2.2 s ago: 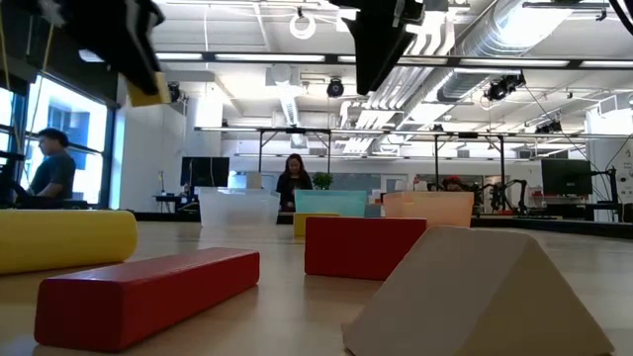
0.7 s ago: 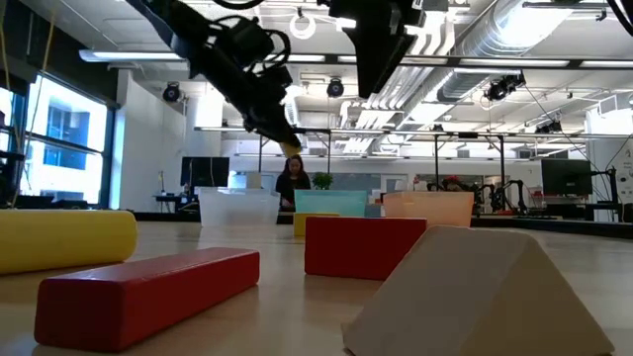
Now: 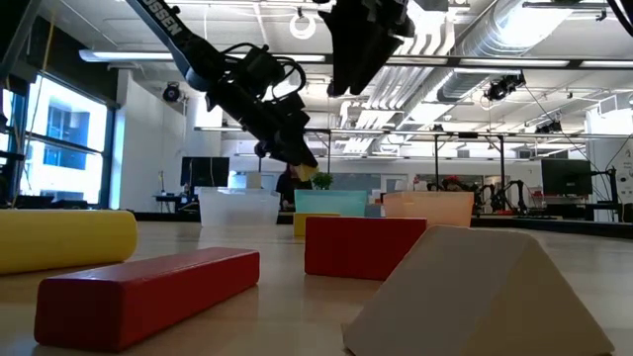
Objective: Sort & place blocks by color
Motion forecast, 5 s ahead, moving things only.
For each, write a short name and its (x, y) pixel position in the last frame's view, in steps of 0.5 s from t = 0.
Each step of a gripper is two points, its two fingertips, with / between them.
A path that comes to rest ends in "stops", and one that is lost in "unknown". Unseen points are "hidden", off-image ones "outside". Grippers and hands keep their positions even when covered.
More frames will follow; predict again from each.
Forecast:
red rectangular block: (365, 248) (365, 248) (365, 248) (365, 248) (365, 248) (366, 248) (342, 203) (350, 165) (368, 143) (387, 143) (404, 152)
robot's left gripper: (306, 161)/(312, 161) (290, 158)/(300, 157) (250, 123)/(257, 121) (222, 128)/(227, 123) (202, 151)/(203, 152) (193, 152)/(192, 155) (188, 153)/(186, 156) (183, 149)/(177, 152) (157, 148)/(140, 146) (125, 144)/(95, 141) (65, 142)/(12, 130)
robot's right gripper: (341, 94)/(354, 94) (356, 121)/(367, 126) (339, 75)/(347, 96) (343, 131)/(348, 145) (364, 237)/(370, 235) (359, 246)/(361, 244) (340, 214)/(340, 214) (354, 144)/(355, 144) (360, 154)/(360, 154) (386, 149)/(386, 148) (403, 156)/(403, 156)

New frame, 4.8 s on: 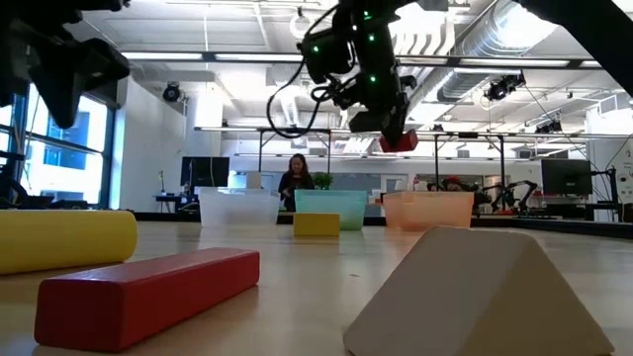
red rectangular block: (399, 142) (408, 165) (409, 185) hidden hidden hidden hidden hidden hidden hidden hidden
yellow cylinder: (63, 241) (63, 241) (63, 241) (63, 241) (63, 241) (63, 241) (61, 240) (73, 237) (139, 202) (179, 160) (200, 140)
robot's left gripper: (88, 144)/(43, 135) (31, 138)/outside (61, 104)/outside (116, 90)/(90, 57) (150, 119)/(144, 93) (167, 185)/(164, 171) (147, 256)/(143, 259) (143, 277)/(138, 284) (186, 228)/(186, 234) (200, 167)/(201, 171) (212, 156)/(214, 160)
robot's right gripper: (397, 147)/(397, 146) (402, 171)/(402, 170) (404, 176)/(407, 176) (399, 175)/(409, 173) (395, 171)/(404, 168) (386, 170)/(395, 166) (380, 168)/(389, 164) (385, 161)/(392, 155) (378, 139)/(384, 132) (387, 120)/(393, 113) (386, 118)/(392, 111)

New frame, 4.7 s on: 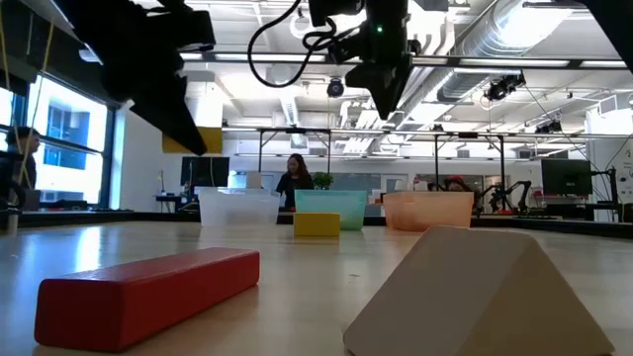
yellow cylinder: (193, 140) (206, 140) (245, 133) (286, 120) (295, 108) (311, 143) hidden hidden hidden hidden hidden
robot's left gripper: (209, 155)/(211, 159) (212, 156)/(214, 160) (253, 145)/(257, 147) (292, 127)/(298, 126) (295, 110)/(302, 107) (313, 139)/(319, 136) (312, 168)/(321, 165) (314, 163)/(325, 154) (299, 136)/(306, 124) (299, 134)/(304, 121) (302, 132)/(305, 118)
robot's right gripper: (386, 119)/(392, 112) (418, 127)/(424, 119) (447, 130)/(456, 128) (420, 151)/(432, 152) (387, 131)/(399, 135) (387, 130)/(399, 134) (389, 128)/(400, 133) (390, 124)/(401, 130) (436, 131)/(446, 141) (589, 146)/(603, 159) outside

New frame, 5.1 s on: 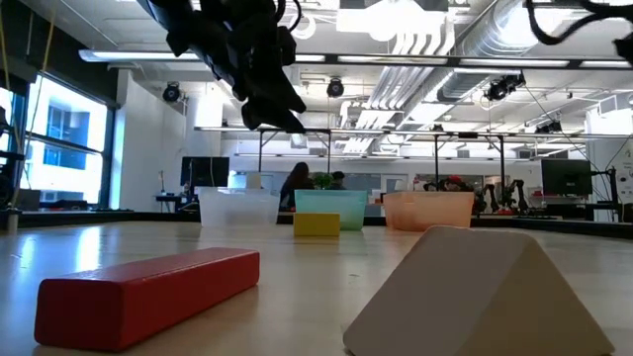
robot's left gripper: (302, 132)/(305, 118) (302, 132)/(305, 118) (302, 132)/(305, 118) (302, 132)/(305, 118) (302, 132)/(306, 117) (302, 131)/(306, 117) (302, 131)/(306, 117) (303, 131)/(306, 117) (292, 135)/(295, 128) (276, 102)/(280, 96) (249, 121)/(255, 113)
robot's right gripper: outside outside outside outside outside outside outside outside outside outside (501, 158)/(501, 158)

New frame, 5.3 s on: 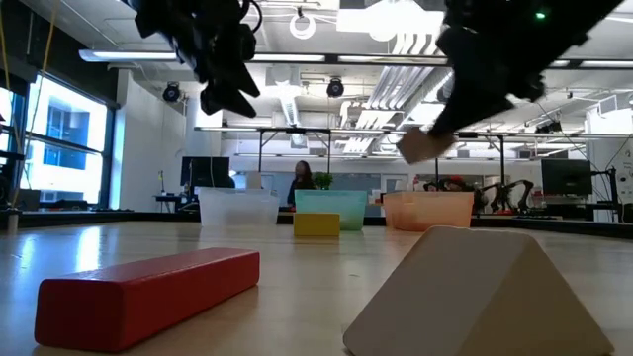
natural wood block: (425, 144) (355, 98) (311, 54) (292, 27) (289, 25) (290, 29) (275, 78) (254, 124) (240, 158) (239, 175) hidden
robot's left gripper: (254, 115)/(258, 100) (262, 105)/(269, 82) (281, 69)/(283, 36) (286, 58)/(286, 22) (288, 53)/(287, 21) (288, 46)/(286, 33) (285, 70)/(285, 59) (241, 124)/(246, 124) (227, 158)/(233, 160) (226, 172)/(235, 174) (225, 169)/(235, 167)
robot's right gripper: (436, 134)/(436, 134) (359, 86)/(359, 86) (316, 32)/(316, 32) (304, 13)/(304, 13) (300, 12)/(300, 12) (298, 13)/(302, 13) (305, 33)/(318, 32) (307, 49)/(320, 47) (304, 55)/(316, 56) (304, 66)/(315, 69) (301, 84)/(310, 89)

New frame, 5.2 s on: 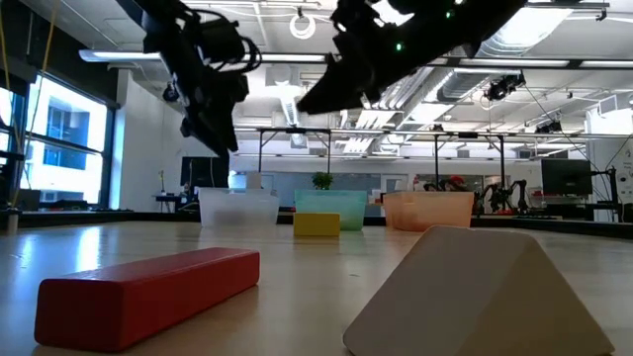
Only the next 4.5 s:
yellow rectangular block: (316, 224) (316, 224) (316, 224) (316, 224) (316, 224) (310, 216) (288, 177) (306, 164) (331, 181) hidden
robot's left gripper: (226, 156)/(234, 151) (197, 132)/(195, 120) (169, 154)/(166, 143) (176, 142)/(170, 128) (171, 132)/(161, 114) (150, 128)/(132, 106) (100, 136)/(73, 114) (36, 149)/(15, 132) outside outside
robot's right gripper: (298, 107)/(307, 110) (300, 178)/(307, 175) (306, 207)/(313, 201) (319, 221)/(324, 216) (327, 229)/(331, 227) (318, 220)/(322, 220) (291, 183)/(297, 186) (307, 165)/(315, 166) (328, 184)/(340, 186) (322, 183)/(337, 187)

